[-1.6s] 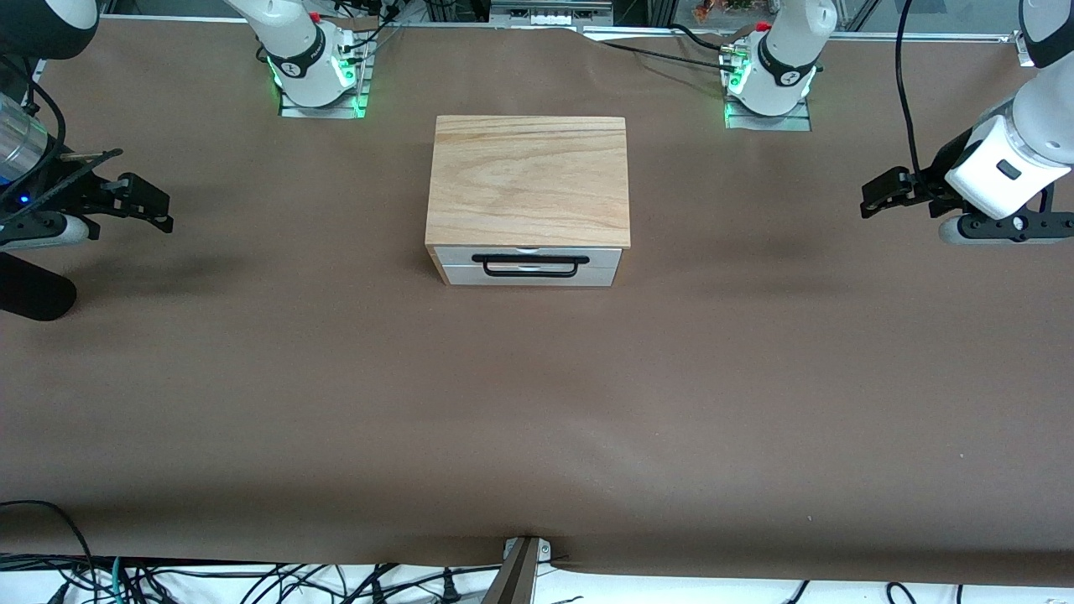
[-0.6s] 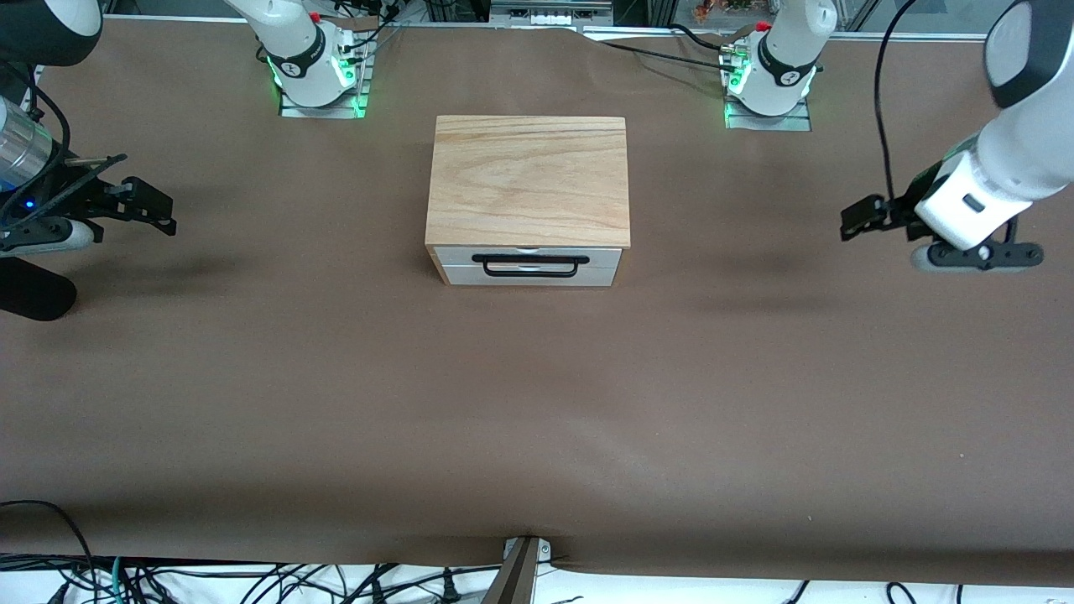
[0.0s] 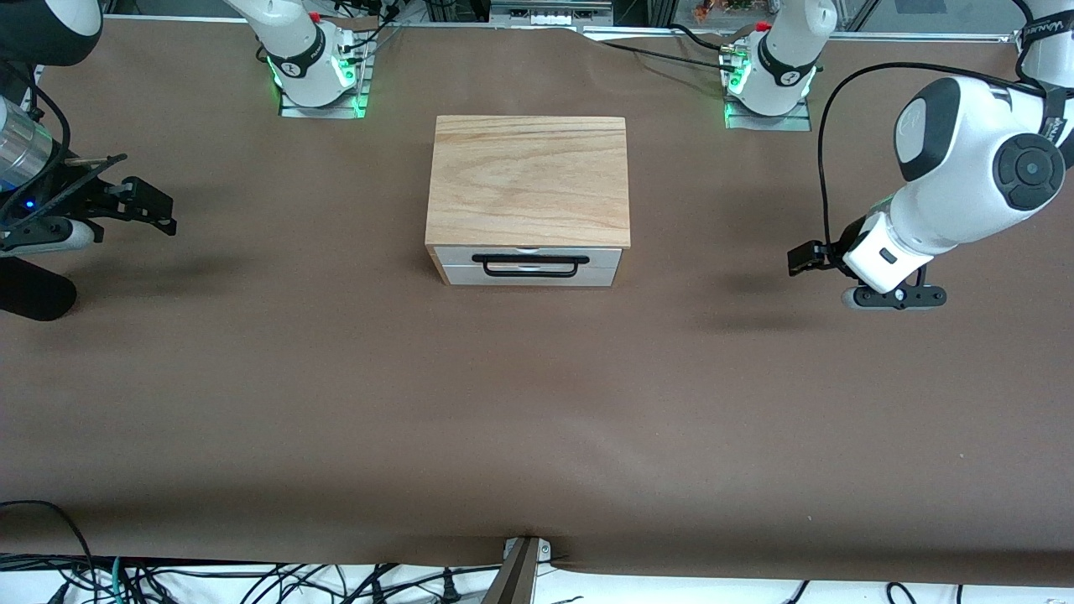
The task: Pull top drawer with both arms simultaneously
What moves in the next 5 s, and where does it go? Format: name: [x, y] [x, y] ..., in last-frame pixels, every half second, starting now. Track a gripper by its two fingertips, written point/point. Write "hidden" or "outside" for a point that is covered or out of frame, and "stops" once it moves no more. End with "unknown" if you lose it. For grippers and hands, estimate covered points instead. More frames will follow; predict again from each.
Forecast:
robot's left gripper: [792, 269]/[844, 269] [751, 274]/[793, 273] [702, 272]/[732, 282] [675, 263]/[690, 283] [655, 266]/[652, 289] [620, 276]/[614, 300] [597, 277]/[591, 298] [574, 278]/[572, 290] [570, 264]/[570, 275] stops
robot's right gripper: [104, 236]/[170, 230] [105, 236]/[171, 229] [159, 240]/[216, 231] [291, 261]/[325, 251] [387, 269]/[408, 251] [455, 289]/[465, 272] [485, 282]/[488, 267] [490, 275]/[491, 265] [496, 269]/[497, 262] stops

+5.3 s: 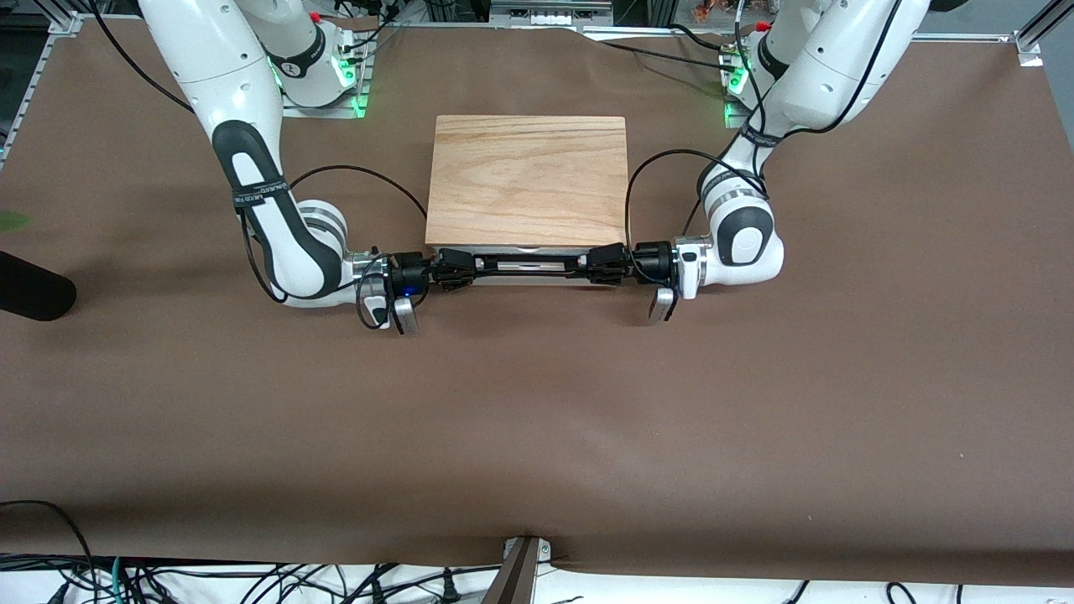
wooden drawer with white front and black handle: [529, 200] [529, 200] [529, 200] [529, 200] [529, 200] [529, 203] [529, 210] [529, 219] [529, 228] [529, 237] [529, 246]
robot's left gripper: [564, 264]/[565, 272] [566, 267]/[567, 276] [566, 267]/[566, 274] [566, 267]/[565, 271] [565, 267]/[565, 272] [565, 269]/[565, 274] [566, 280]/[565, 284] [566, 289]/[565, 293] [566, 299]/[566, 303] [568, 310]/[568, 313] [569, 318]/[568, 322]
robot's right gripper: [496, 268]/[497, 264] [497, 267]/[497, 263] [496, 267]/[497, 263] [496, 267]/[497, 263] [496, 267]/[496, 263] [496, 269]/[496, 265] [495, 280]/[496, 276] [495, 288]/[495, 285] [495, 299]/[495, 296] [496, 310]/[496, 307] [496, 318]/[496, 315]

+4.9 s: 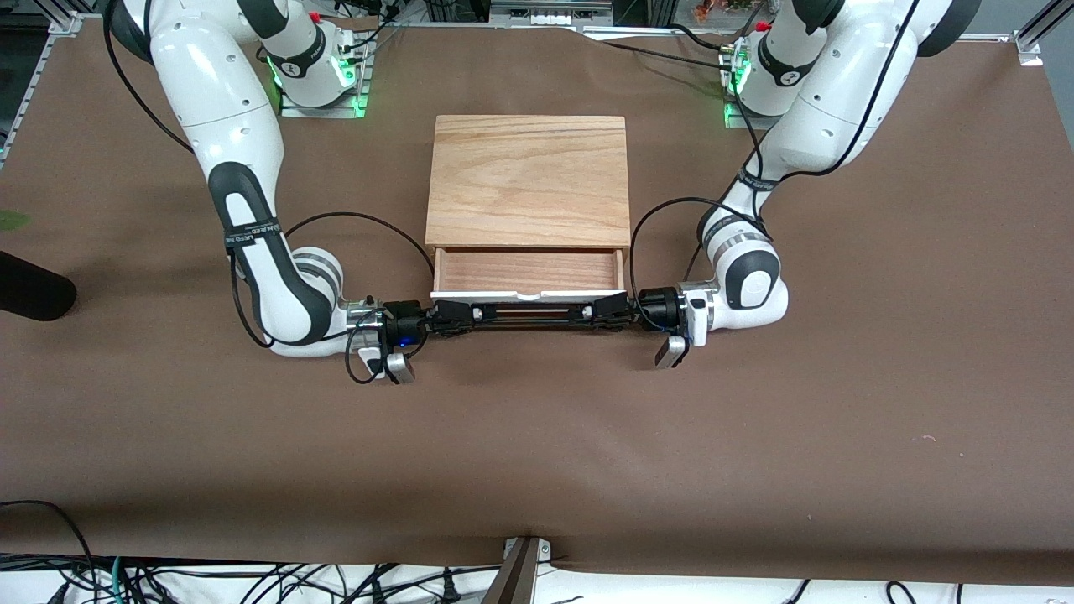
robot's left gripper: [568, 316]/[568, 320] [570, 325]/[569, 329] [570, 332]/[570, 336] [570, 334]/[570, 337] [595, 340]/[595, 346] [606, 336]/[604, 347] [638, 326]/[641, 335] [668, 290]/[680, 304] [743, 232]/[779, 253] [823, 197]/[876, 219] [871, 193]/[935, 213]
robot's right gripper: [496, 317]/[496, 313] [496, 326]/[496, 323] [496, 333]/[496, 330] [496, 334]/[496, 331] [450, 363]/[448, 356] [445, 362]/[444, 348] [387, 355]/[405, 337] [281, 331]/[324, 302] [191, 253]/[248, 229] [130, 209]/[195, 197] [95, 216]/[162, 208]

